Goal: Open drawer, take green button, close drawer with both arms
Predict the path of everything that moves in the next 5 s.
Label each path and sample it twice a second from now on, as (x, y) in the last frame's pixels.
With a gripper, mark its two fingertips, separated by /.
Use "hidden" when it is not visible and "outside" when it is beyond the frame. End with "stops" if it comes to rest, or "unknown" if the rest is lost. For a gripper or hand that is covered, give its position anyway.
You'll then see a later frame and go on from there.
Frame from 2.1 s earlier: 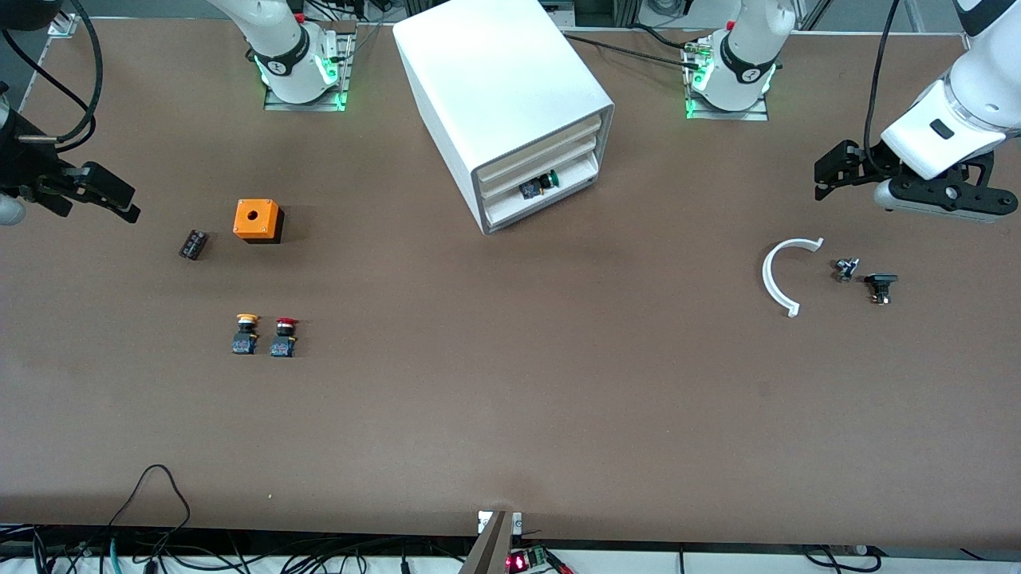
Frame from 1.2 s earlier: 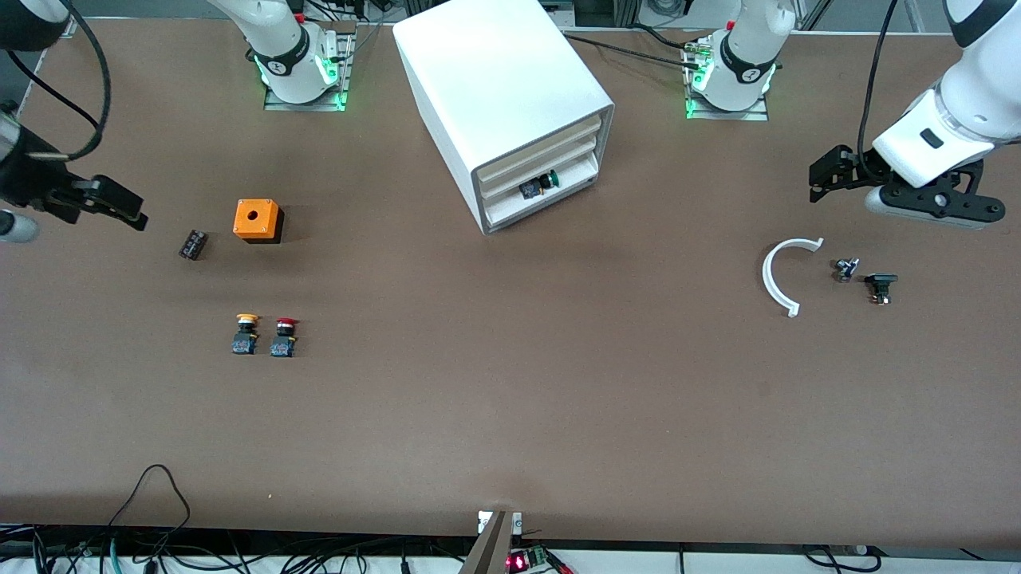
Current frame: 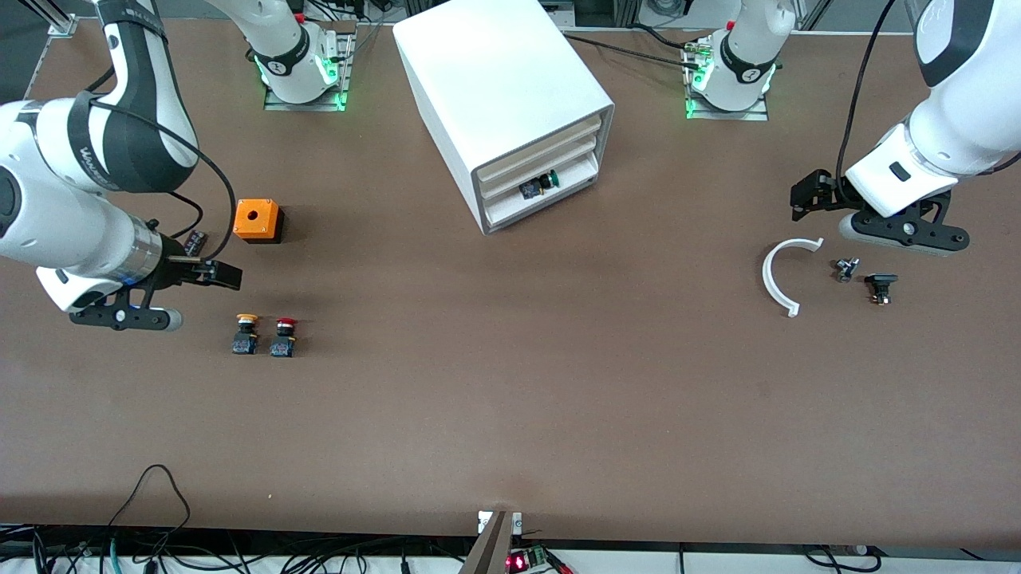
green push button: (539, 185) (539, 185) (539, 185) (539, 185) (539, 185) (539, 185) (539, 185) (539, 185) (545, 194) (565, 224) (576, 241)
white drawer: (518, 164) (518, 164) (518, 164) (518, 164) (518, 164) (518, 164) (518, 164) (518, 164) (524, 173) (544, 201) (555, 217)
robot's left gripper: (796, 216)/(856, 227) (771, 207)/(827, 221) (664, 177)/(704, 202) (616, 180)/(634, 212) (604, 181)/(612, 210) (592, 174)/(596, 202) (579, 169)/(582, 191) (566, 166)/(567, 175) (571, 176)/(571, 178) (596, 212)/(596, 214) (605, 236)/(606, 242)
robot's right gripper: (183, 280)/(236, 285) (225, 302)/(276, 309) (288, 308)/(335, 324) (351, 309)/(393, 336) (386, 310)/(423, 342) (407, 302)/(441, 337) (423, 293)/(454, 331) (424, 291)/(455, 330) (428, 289)/(458, 329) (453, 276)/(481, 318) (508, 248)/(536, 287)

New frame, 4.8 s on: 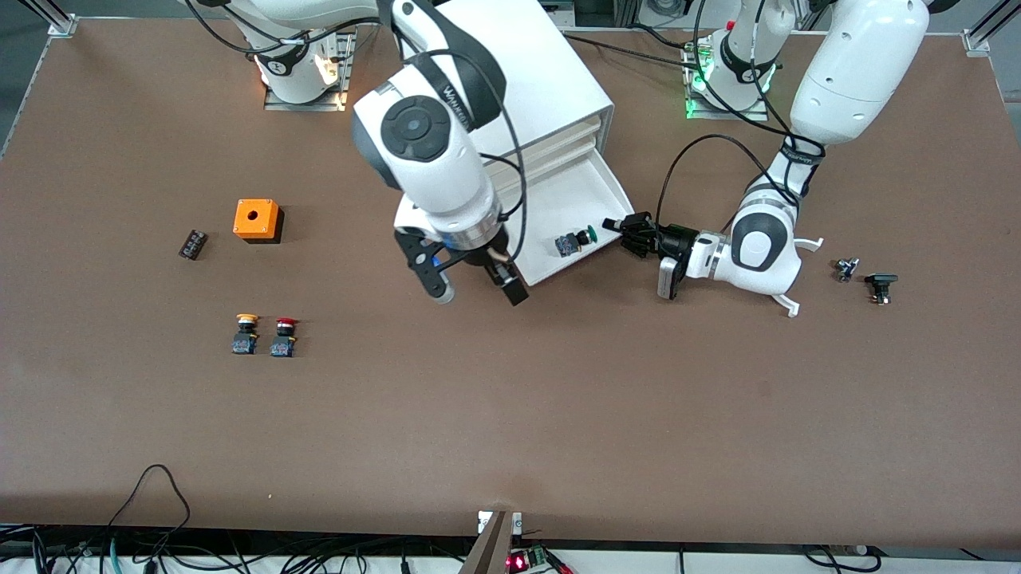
green push button: (576, 241) (576, 241) (576, 241) (576, 241) (576, 241) (576, 241) (556, 251) (506, 272) (435, 300) (365, 327) (324, 341)
robot's left gripper: (603, 224)/(603, 226) (617, 241)/(620, 257) (687, 232)/(696, 256) (745, 230)/(769, 253) (748, 226)/(793, 242) (748, 266)/(800, 270) (745, 277)/(797, 278) (702, 277)/(754, 273) (632, 292)/(678, 282) (593, 282)/(634, 270) (580, 270)/(620, 258)
robot's right gripper: (487, 258)/(515, 298) (525, 240)/(553, 277) (540, 232)/(566, 267) (549, 242)/(572, 276) (557, 247)/(571, 268) (560, 250)/(570, 264) (548, 252)/(561, 266) (485, 293)/(502, 305) (405, 330)/(426, 336) (343, 351)/(364, 351) (308, 361)/(327, 360)

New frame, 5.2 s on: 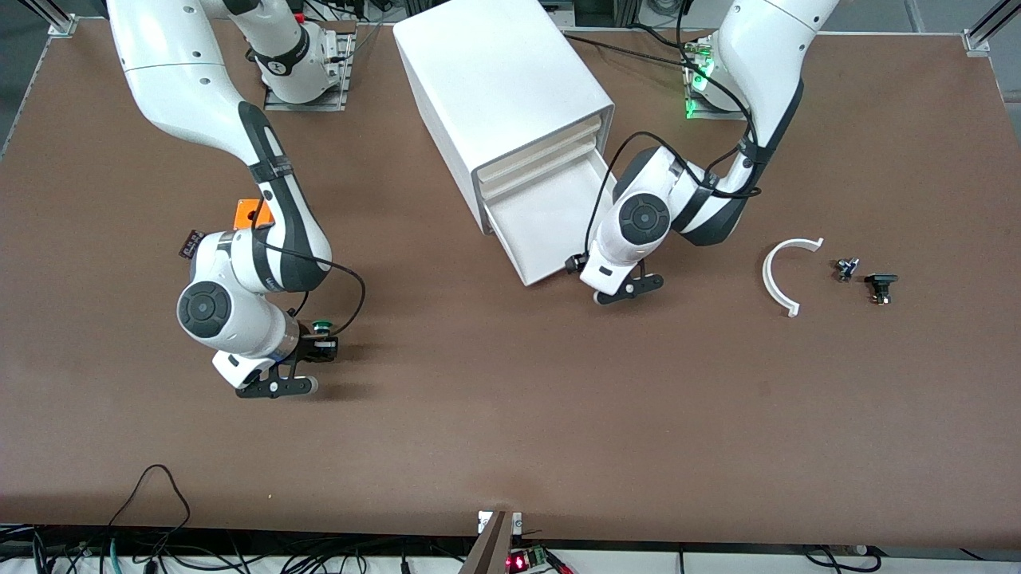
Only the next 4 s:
white drawer: (555, 217) (530, 181) (518, 164) stops
robot's left gripper: (578, 266)/(617, 254) (557, 229)/(597, 220) (543, 209)/(583, 204) (536, 197)/(576, 193) (535, 197)/(576, 192) (553, 205)/(596, 200) (635, 252)/(686, 255) (770, 251)/(830, 261) (816, 210)/(878, 219)
robot's right gripper: (309, 357)/(328, 356) (314, 353)/(332, 352) (313, 351)/(335, 351) (271, 356)/(315, 355) (199, 330)/(247, 330) (158, 280)/(210, 280) (103, 216)/(162, 219) (95, 209)/(157, 211) (82, 205)/(148, 208)

